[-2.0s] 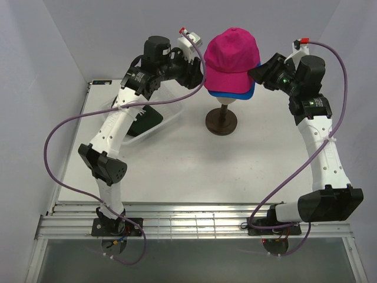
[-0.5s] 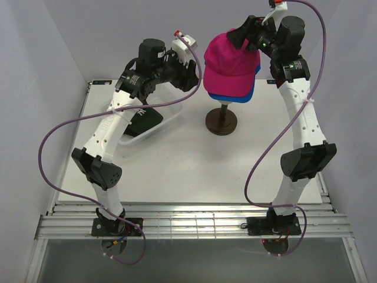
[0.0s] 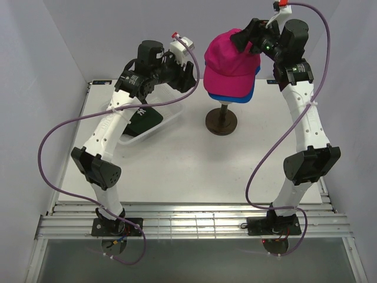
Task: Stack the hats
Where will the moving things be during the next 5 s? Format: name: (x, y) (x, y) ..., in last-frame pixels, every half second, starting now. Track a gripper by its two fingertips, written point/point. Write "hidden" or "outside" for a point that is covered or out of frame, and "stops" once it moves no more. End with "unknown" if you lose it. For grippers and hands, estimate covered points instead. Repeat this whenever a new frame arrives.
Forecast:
green NY cap: (135, 114) (135, 114) (135, 114) (130, 92) (126, 69) (132, 62) (145, 66) (149, 72) (148, 83) (144, 97) (152, 129)
robot's left gripper: (186, 75)/(196, 82) (153, 70)/(168, 77) (113, 90)/(124, 92) (121, 104)/(121, 104) (117, 70)/(117, 70) (117, 45)/(117, 45) (126, 53)/(126, 53) (131, 58)/(131, 58) (130, 62)/(130, 62) (104, 68)/(123, 72) (91, 71)/(113, 79)
robot's right gripper: (231, 36)/(245, 36) (234, 27)/(251, 28) (251, 11)/(272, 10) (251, 24)/(272, 21) (196, 76)/(214, 54) (162, 133)/(169, 115) (163, 113)/(163, 107) (162, 97)/(161, 93) (156, 91)/(156, 91) (155, 94)/(155, 93) (174, 130)/(174, 130)

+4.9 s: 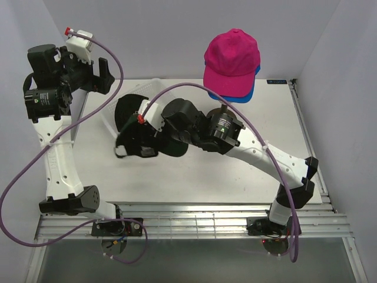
green NY cap: (151, 136) (157, 105) (211, 3) (242, 21) (222, 38) (232, 42) (233, 50) (234, 52) stops
robot's left gripper: (91, 70)/(113, 77) (94, 76)/(115, 83) (99, 78)/(119, 84) (105, 78)/(123, 83) (106, 78)/(124, 84) (107, 78)/(125, 84) (108, 79)/(126, 84) (139, 76)/(152, 82) (183, 36)/(197, 48) (211, 45)/(217, 50) (215, 45)/(215, 45)
robot's right gripper: (167, 128)/(167, 128) (175, 98)/(175, 98) (217, 6)/(218, 6) (247, 24)/(247, 24) (224, 49)/(224, 48) (239, 51)/(239, 51) (236, 62)/(236, 62) (239, 69)/(239, 66) (237, 72)/(237, 69) (236, 73)/(236, 70) (232, 77)/(232, 67)

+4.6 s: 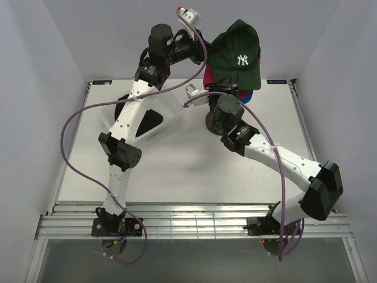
robot's left gripper: (215, 47)/(216, 48) (214, 44)/(214, 44) (213, 43)/(213, 43) (213, 43)/(213, 43) (213, 43)/(213, 43) (213, 44)/(213, 44) (214, 44)/(214, 44) (205, 37)/(219, 46) (207, 35)/(214, 41) (210, 40)/(215, 43) (211, 41)/(215, 45)
robot's right gripper: (235, 74)/(235, 71) (235, 78)/(237, 67) (246, 91)/(261, 76) (260, 97)/(271, 85) (254, 89)/(262, 79) (257, 84)/(264, 76) (256, 77)/(257, 75) (271, 58)/(271, 58) (259, 79)/(270, 68) (248, 94)/(257, 82) (241, 96)/(250, 82)

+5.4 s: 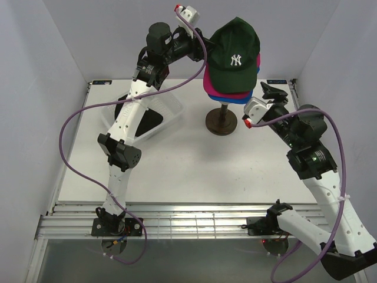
green NY cap: (233, 55) (233, 55) (233, 55) (233, 55) (233, 54) hidden hidden (199, 25) (184, 45) (190, 48) (212, 18)
robot's left gripper: (211, 41)/(215, 45) (211, 41)/(215, 45) (211, 41)/(215, 45) (211, 41)/(215, 45) (208, 40)/(217, 47) (200, 28)/(216, 42) (202, 29)/(204, 32) (205, 33)/(208, 37) (172, 9)/(179, 12) (174, 14)/(185, 20) (193, 29)/(205, 40)
robot's right gripper: (250, 96)/(260, 82) (246, 95)/(254, 82) (244, 90)/(251, 79) (243, 84)/(249, 75) (252, 71)/(252, 71) (265, 43)/(265, 43) (279, 4)/(279, 4) (219, 39)/(219, 39) (205, 69)/(205, 69) (211, 72)/(211, 72) (220, 24)/(220, 24)

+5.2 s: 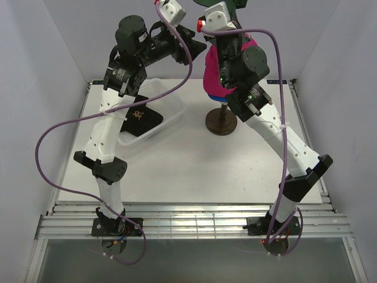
green NY cap: (223, 3) (235, 23) (237, 38) (232, 48) (231, 54) (232, 58) (232, 61) stops
robot's left gripper: (195, 33)/(206, 44) (181, 42)/(194, 52) (177, 43)/(191, 53) (176, 43)/(190, 53) (177, 44)/(191, 54) (177, 45)/(191, 55) (177, 45)/(191, 55) (177, 45)/(191, 56) (184, 53)/(194, 61) (194, 82)/(204, 92) (195, 82)/(205, 92)
robot's right gripper: (233, 9)/(233, 9) (250, 42)/(250, 42) (242, 50)/(242, 50) (245, 69)/(245, 69) (240, 77)/(240, 77) (239, 85)/(239, 85) (235, 97)/(241, 88) (228, 103)/(239, 85) (218, 74)/(241, 50) (233, 33)/(249, 28) (228, 40)/(241, 37)

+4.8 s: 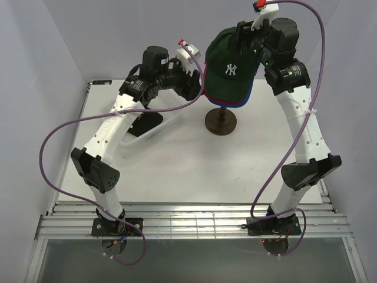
black cap with gold R: (136, 115) (136, 115) (136, 115) (136, 115) (136, 115) (136, 98) (136, 74) (142, 64) (153, 78) (151, 91) (143, 100)
robot's left gripper: (195, 82)/(205, 92) (195, 82)/(205, 92) (194, 79)/(204, 89) (186, 73)/(197, 82) (113, 88)/(128, 90) (123, 108)/(123, 108) (120, 80)/(120, 80) (118, 51)/(118, 51) (129, 66)/(129, 66) (128, 76)/(128, 76) (98, 66)/(119, 74)
robot's right gripper: (230, 38)/(245, 34) (229, 41)/(242, 38) (227, 43)/(249, 38) (242, 28)/(268, 22) (249, 44)/(276, 37) (244, 57)/(269, 50) (221, 72)/(242, 53) (178, 136)/(179, 119) (172, 108)/(173, 102) (166, 97)/(166, 97) (165, 106)/(165, 105)

